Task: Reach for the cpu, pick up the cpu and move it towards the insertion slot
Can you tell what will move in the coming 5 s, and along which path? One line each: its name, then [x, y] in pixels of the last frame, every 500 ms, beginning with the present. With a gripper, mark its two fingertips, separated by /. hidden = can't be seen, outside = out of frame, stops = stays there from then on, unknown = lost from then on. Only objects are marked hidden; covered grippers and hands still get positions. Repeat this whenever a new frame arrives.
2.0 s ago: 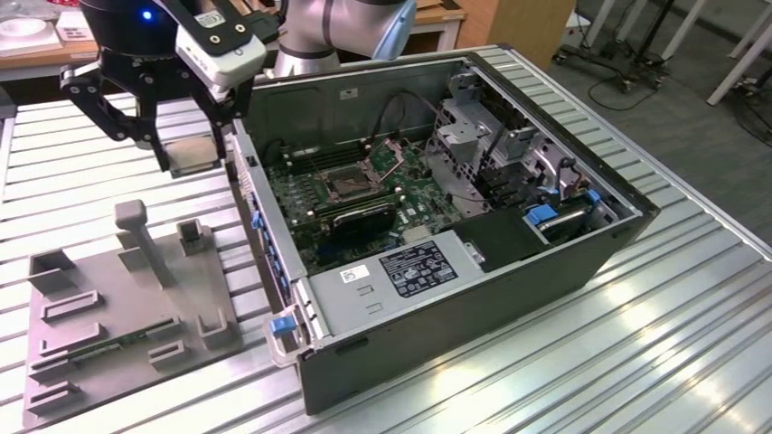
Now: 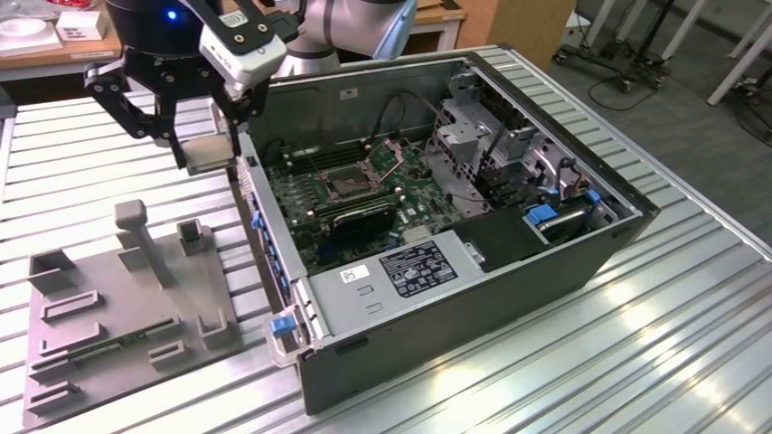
silver CPU chip: [207, 154] [211, 154] [216, 154] [220, 153] [222, 153] [222, 153] stops
gripper: [234, 151]/[188, 161] [237, 151]/[191, 161] [241, 150]/[195, 160] [244, 150]/[199, 160] [246, 150]/[201, 160] [247, 150]/[202, 160] stops

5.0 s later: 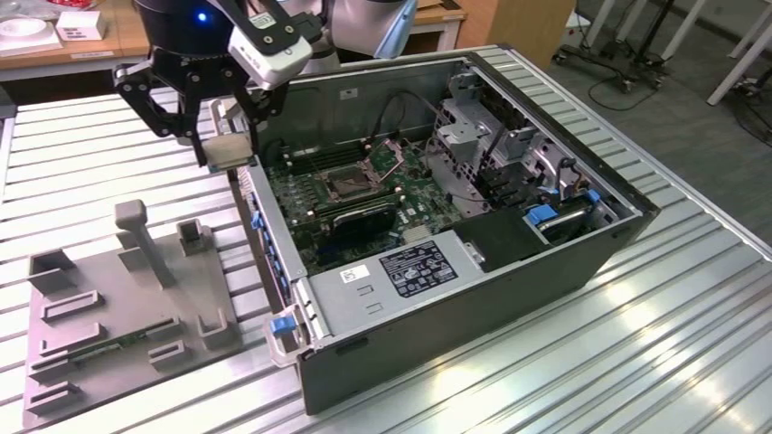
silver CPU chip: [228, 153] [229, 152] [231, 152] [233, 152] [235, 152] [236, 152] [238, 152] stops
gripper: [252, 150]/[207, 160] [254, 150]/[209, 159] [255, 149]/[211, 159] [256, 149]/[212, 159] [259, 150]/[215, 159] [260, 149]/[216, 159] [262, 149]/[218, 159] stops

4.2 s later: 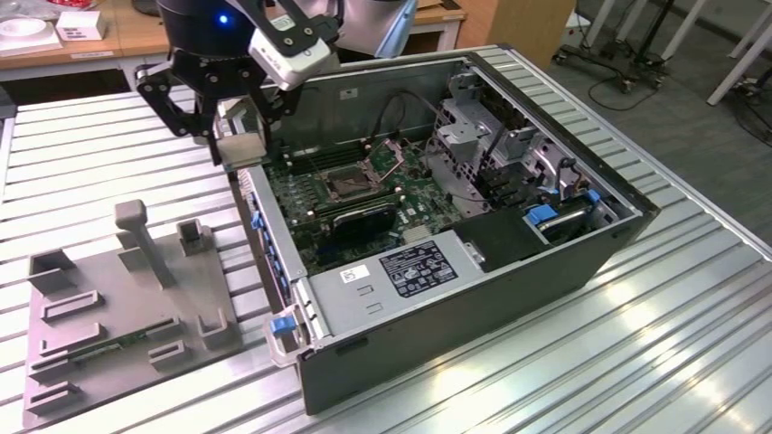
silver CPU chip: [241, 152] [243, 152] [244, 152] [246, 152] [247, 152] [248, 152] [250, 152] [253, 152] [256, 152] stops
gripper: [265, 149]/[222, 159] [266, 149]/[223, 159] [267, 149]/[224, 159] [269, 149]/[226, 159] [270, 149]/[227, 159] [271, 149]/[228, 159] [273, 149]/[231, 159] [276, 149]/[234, 159] [279, 149]/[237, 159] stops

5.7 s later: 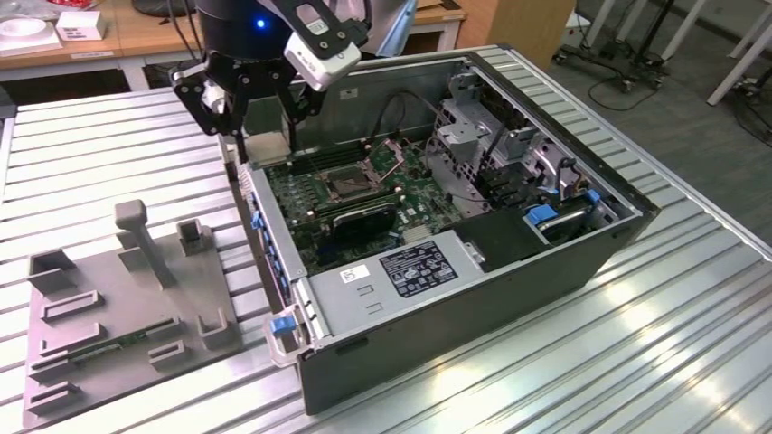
silver CPU chip: [267, 149] [269, 149] [271, 149] [274, 148] [277, 148] stops
gripper: [288, 148]/[247, 157] [291, 148]/[250, 157] [293, 147]/[253, 157] [296, 147]/[255, 156] [299, 147]/[259, 156] stops

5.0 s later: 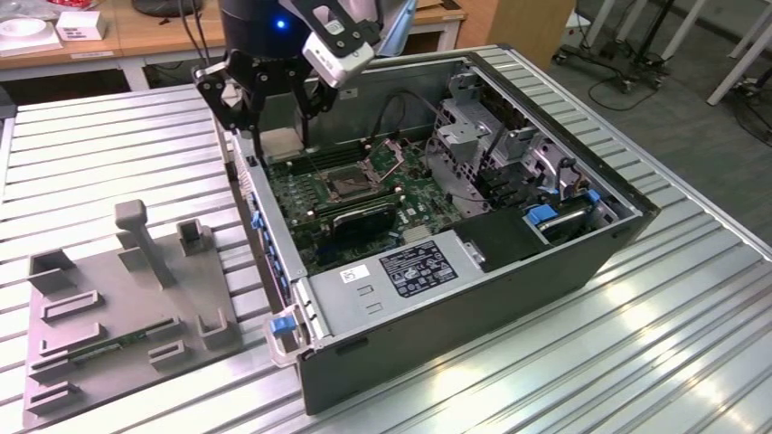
silver CPU chip: [281, 145] [280, 142] [281, 140] [282, 138] [284, 136] [285, 134] [287, 133] [289, 131] stops
gripper: [300, 143]/[262, 152] [300, 141]/[261, 149] [300, 139]/[262, 147] [301, 137]/[263, 145] [302, 136]/[264, 144] [304, 134]/[266, 142] [306, 131]/[270, 139] stops

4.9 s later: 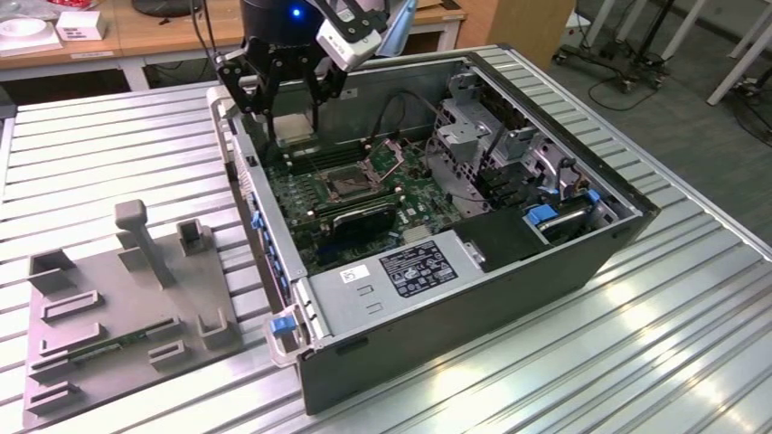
silver CPU chip: [293, 129] [295, 128] [300, 127] [306, 125] [311, 125] [315, 125] [319, 124] [323, 124] [327, 123] [331, 123] [334, 122]
gripper: [310, 128]/[274, 136] [312, 128]/[276, 136] [316, 126]/[281, 133] [322, 124]/[289, 131] [329, 123]/[296, 130] [332, 124]/[299, 131] [335, 123]/[303, 130] [338, 123]/[307, 130] [342, 123]/[310, 129] [345, 123]/[314, 129] [351, 121]/[320, 128]

